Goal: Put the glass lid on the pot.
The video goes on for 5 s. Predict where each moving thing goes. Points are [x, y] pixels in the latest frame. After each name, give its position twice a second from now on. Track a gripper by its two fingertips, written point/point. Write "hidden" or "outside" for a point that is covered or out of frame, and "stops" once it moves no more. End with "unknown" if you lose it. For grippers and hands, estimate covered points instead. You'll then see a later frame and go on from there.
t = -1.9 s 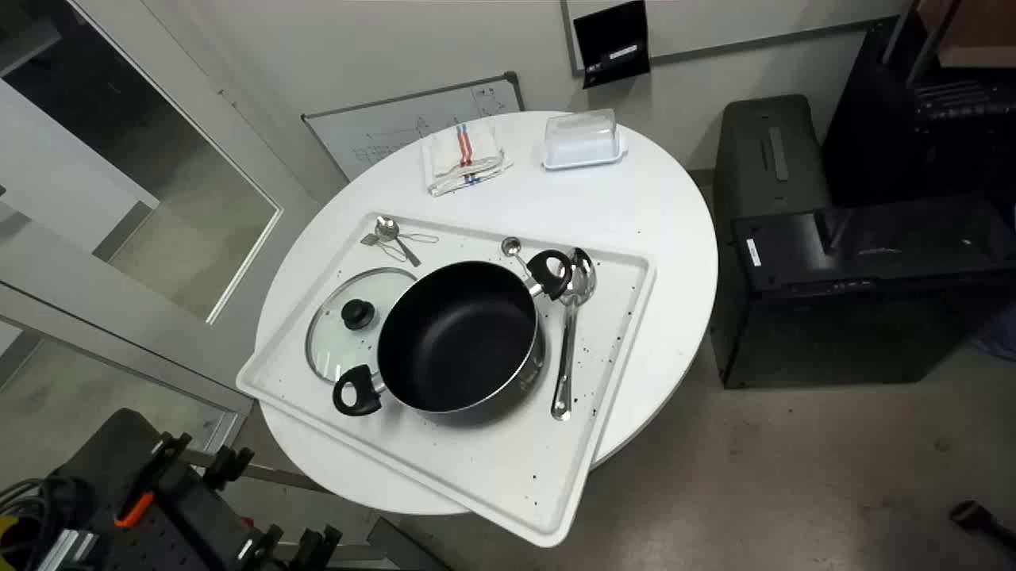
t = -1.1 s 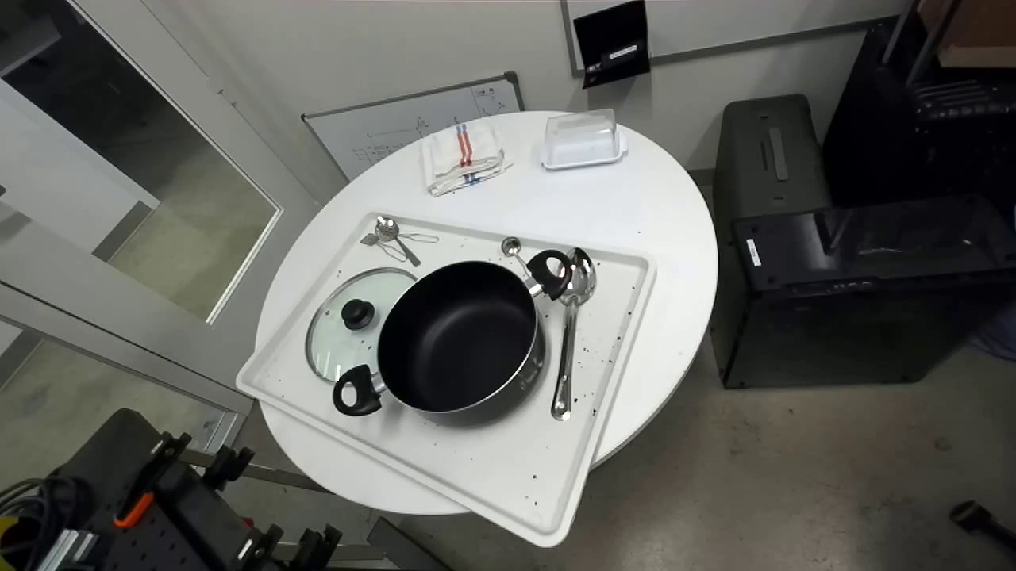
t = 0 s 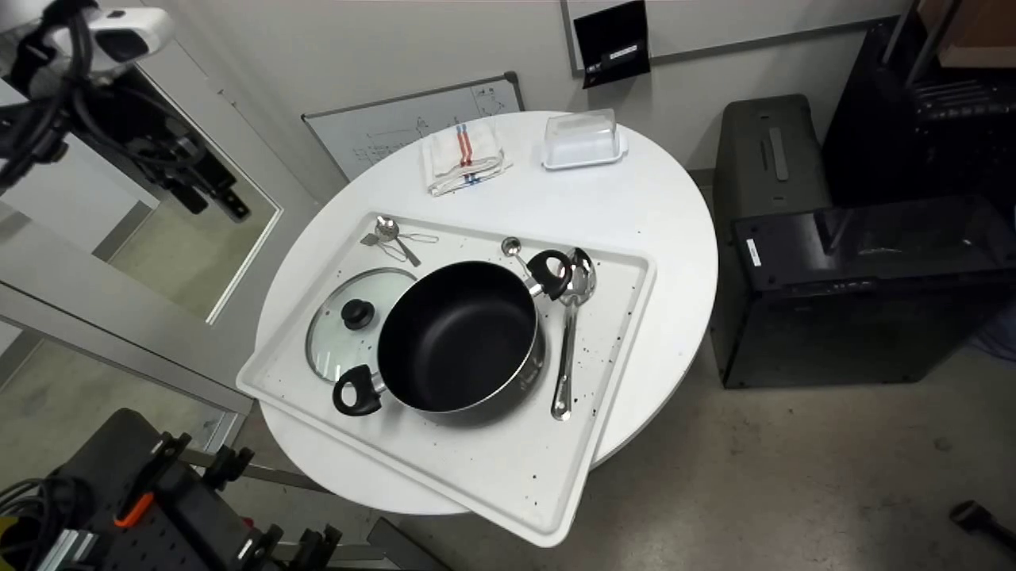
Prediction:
glass lid with black knob: [365, 327] [365, 327] [365, 327] [365, 327] [365, 327] [365, 327] [365, 327] [365, 327] [365, 325] [359, 319] [339, 298]
gripper: [246, 218]/[206, 210] [307, 246]/[266, 245] [336, 274]/[294, 276] [344, 297]/[304, 301] [357, 307]/[318, 312] [368, 308]/[330, 313] [371, 306]/[334, 311] [373, 308]/[344, 311] [370, 308]/[351, 310] [365, 301]/[345, 303] [346, 279]/[325, 281]

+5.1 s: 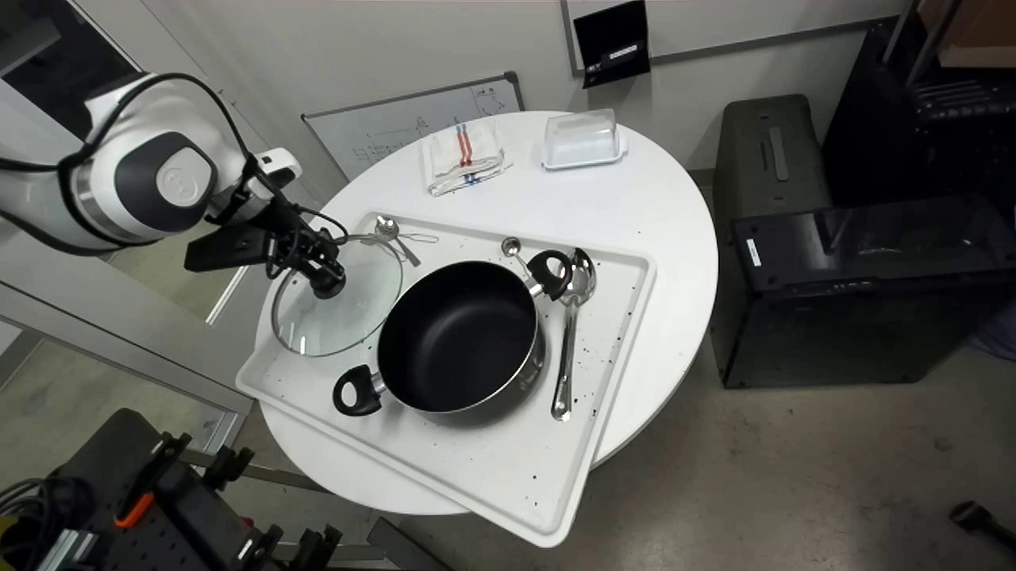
glass lid with black knob: [336, 295] [315, 282] [319, 279] [353, 292] [389, 305] [412, 309] [436, 315] [444, 321] [451, 327] stops
gripper: [342, 277]/[321, 279] [316, 259]/[294, 263] [320, 253]/[297, 258] [355, 267]/[332, 268] [392, 281]/[368, 278] [416, 286]/[392, 279] [443, 295]/[421, 286] [454, 301]/[432, 290] [456, 310]/[435, 300] stops

